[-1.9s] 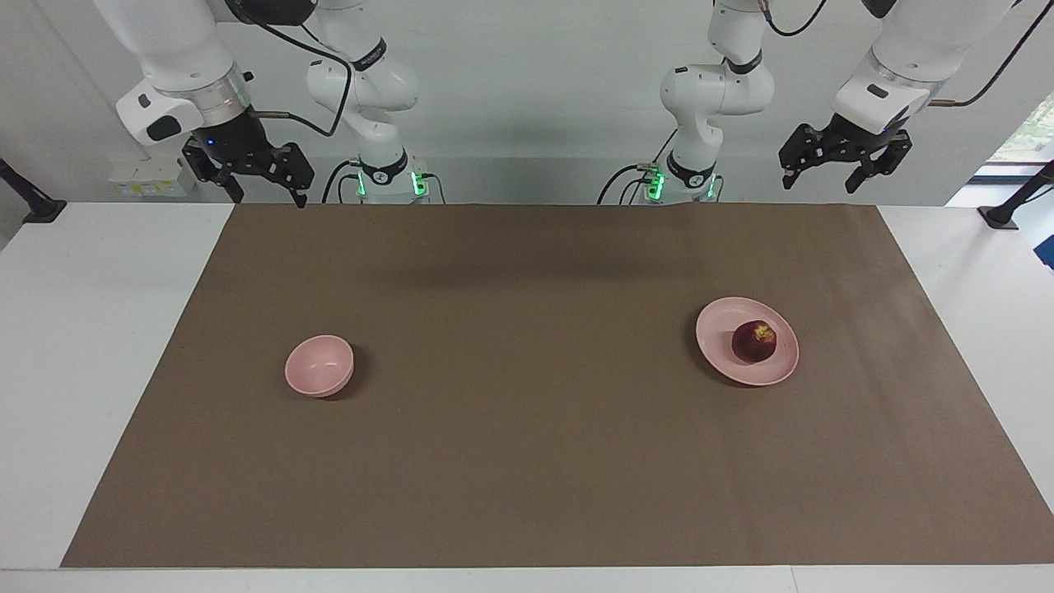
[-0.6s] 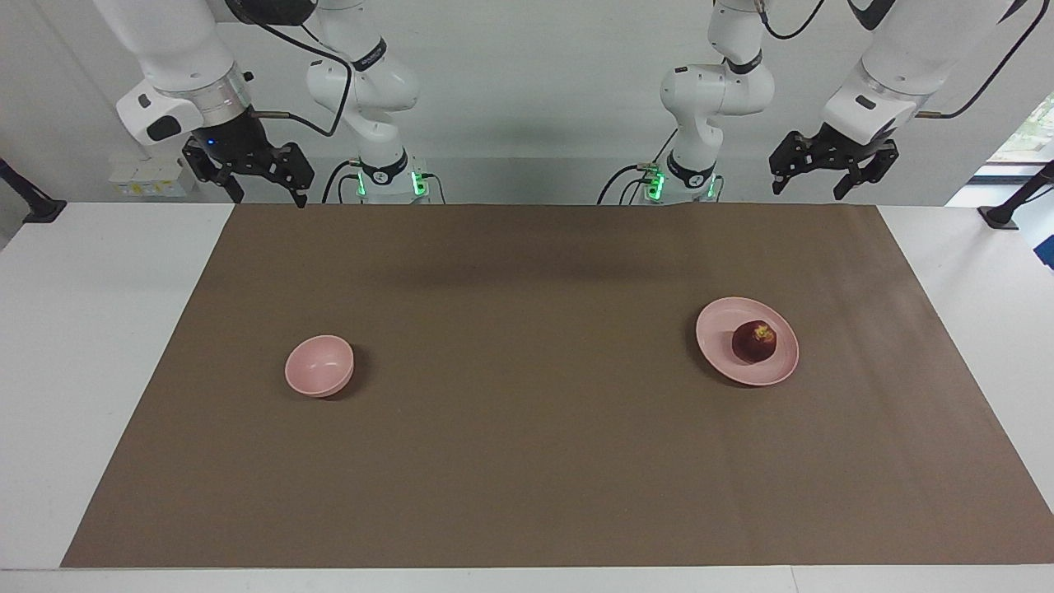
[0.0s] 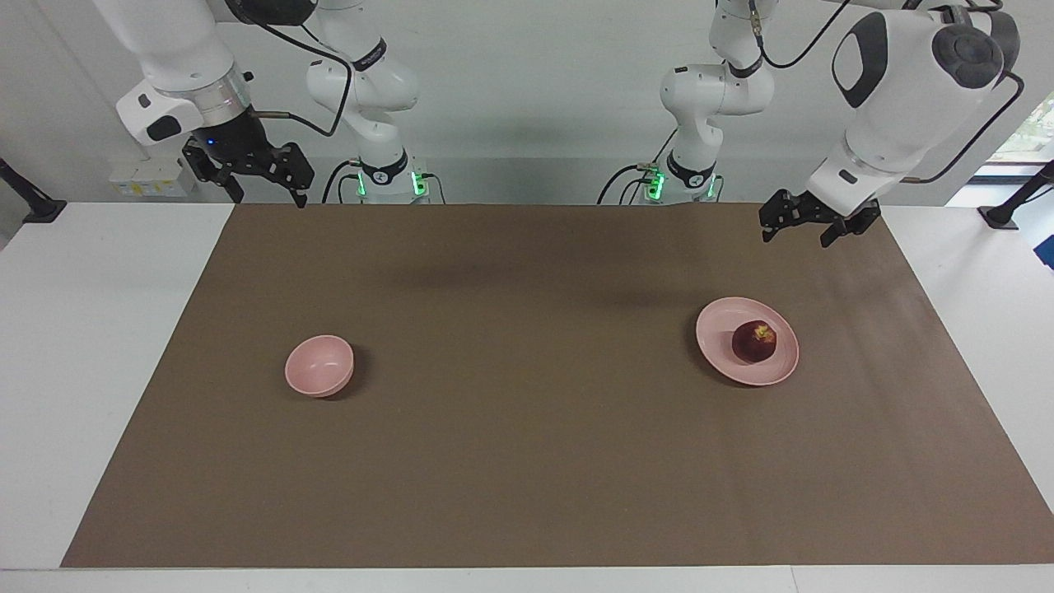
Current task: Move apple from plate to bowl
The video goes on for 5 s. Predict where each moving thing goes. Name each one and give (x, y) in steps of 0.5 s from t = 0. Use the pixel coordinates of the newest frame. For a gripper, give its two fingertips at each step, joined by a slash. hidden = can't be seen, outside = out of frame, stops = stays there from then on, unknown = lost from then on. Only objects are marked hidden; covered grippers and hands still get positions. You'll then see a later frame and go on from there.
red apple: (754, 341) (754, 341) (754, 341) (754, 341) (754, 341) (753, 336) (766, 310) (782, 286) (768, 271) (718, 261) (652, 241)
robot's left gripper: (769, 238)/(823, 242) (768, 288)/(818, 291) (754, 325)/(801, 328) (745, 342)/(791, 344) (736, 350)/(781, 352) (736, 347)/(770, 347) (749, 318)/(785, 318) (764, 294)/(802, 294) (753, 278)/(792, 280) (700, 271)/(735, 269) (627, 255)/(656, 244)

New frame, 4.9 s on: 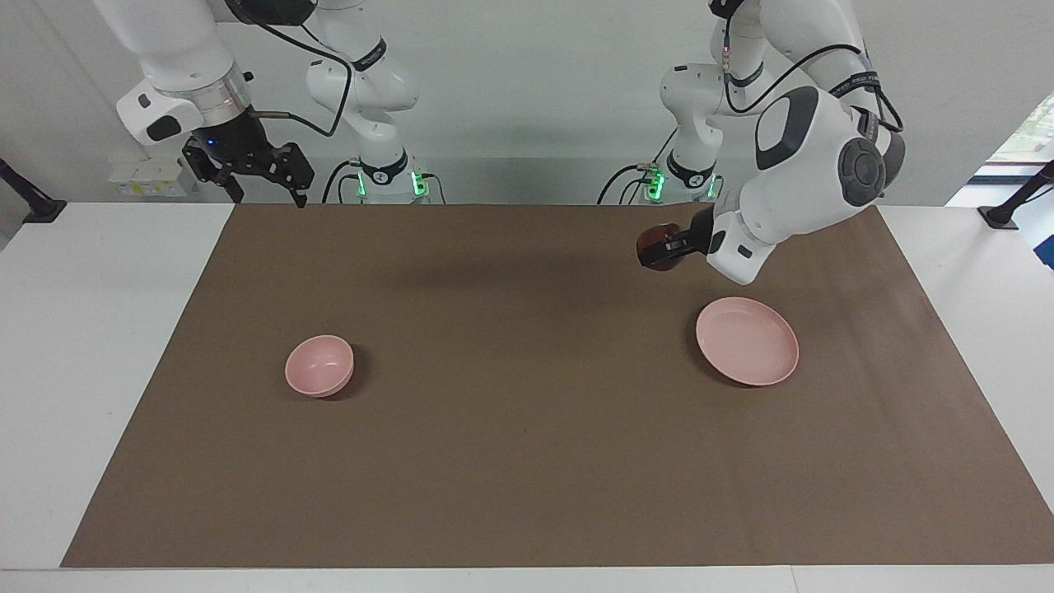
red apple: (662, 247) (616, 219) (583, 201) (569, 195) (561, 182) stops
robot's left gripper: (643, 260)/(674, 251) (589, 232)/(613, 218) (567, 215)/(586, 195) (557, 217)/(573, 193) (543, 200)/(559, 175) (550, 194)/(561, 167) (554, 197)/(564, 170) (549, 194)/(560, 168) (549, 195)/(559, 169) (550, 196)/(560, 170) (554, 203)/(565, 171)
robot's right gripper: (241, 198)/(300, 202) (241, 198)/(300, 202) (256, 199)/(314, 200) (362, 205)/(417, 187) (444, 196)/(488, 162) (509, 208)/(534, 165) (531, 202)/(545, 158) (554, 206)/(572, 162) (561, 202)/(575, 167) stops

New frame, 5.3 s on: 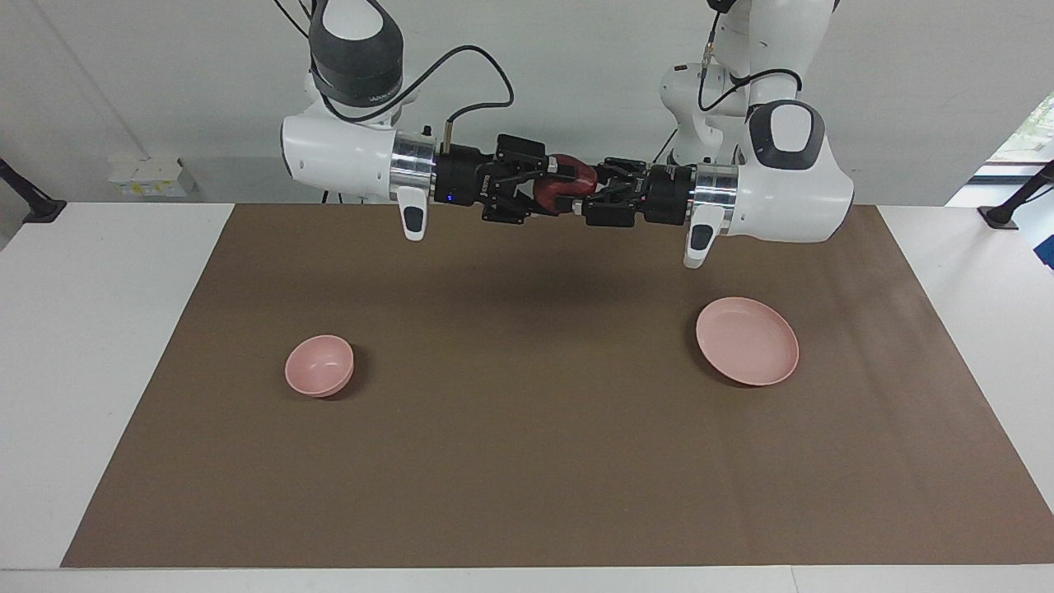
red apple: (563, 183) (500, 222) (445, 252) (386, 271) (335, 289) (311, 321) (307, 350) (315, 370) stops
robot's left gripper: (558, 200)/(571, 173) (579, 235)/(596, 209) (618, 275)/(640, 250) (653, 292)/(684, 271) (688, 290)/(729, 278) (717, 270)/(764, 263) (735, 262)/(784, 257) (751, 261)/(800, 256) (772, 237)/(827, 235) (790, 212)/(846, 208) (804, 199)/(859, 195)
robot's right gripper: (558, 206)/(573, 175) (493, 242)/(512, 213) (430, 270)/(458, 248) (362, 286)/(400, 271) (309, 297)/(350, 288) (288, 337)/(329, 329) (289, 366)/(328, 357) (288, 377)/(339, 365) (277, 348)/(333, 345) (277, 273)/(338, 277) (263, 241)/(322, 246)

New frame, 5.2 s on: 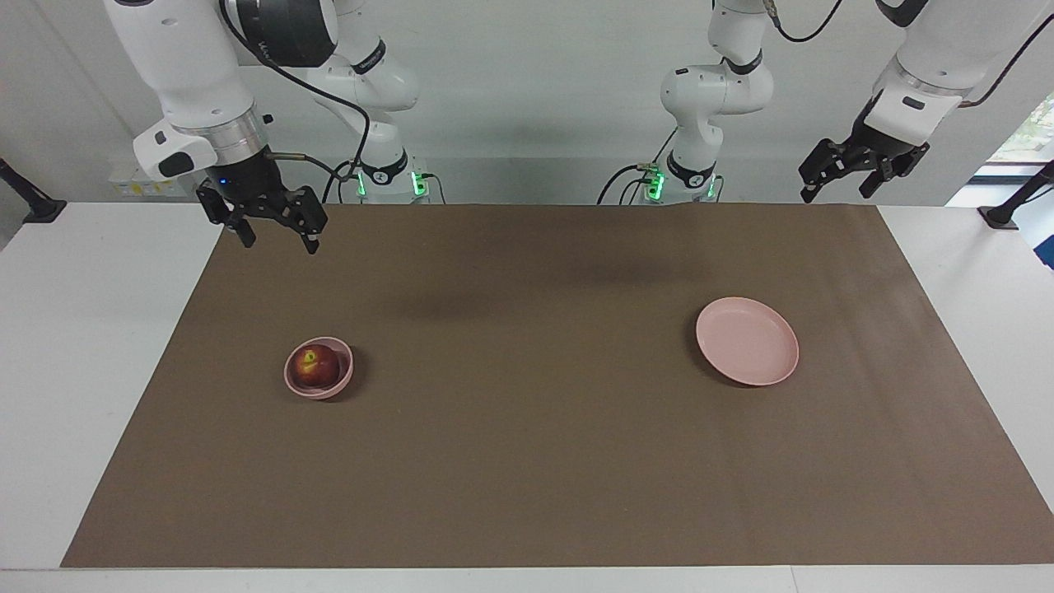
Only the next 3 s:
robot's left gripper: (809, 197)/(863, 192) (808, 197)/(863, 192) (800, 182)/(855, 179) (800, 174)/(857, 173) (815, 174)/(870, 172) stops
robot's right gripper: (253, 242)/(312, 248) (252, 242)/(311, 248) (252, 242)/(311, 248) (252, 242)/(311, 248) (252, 242)/(311, 248) (263, 243)/(321, 247) (245, 215)/(304, 218)

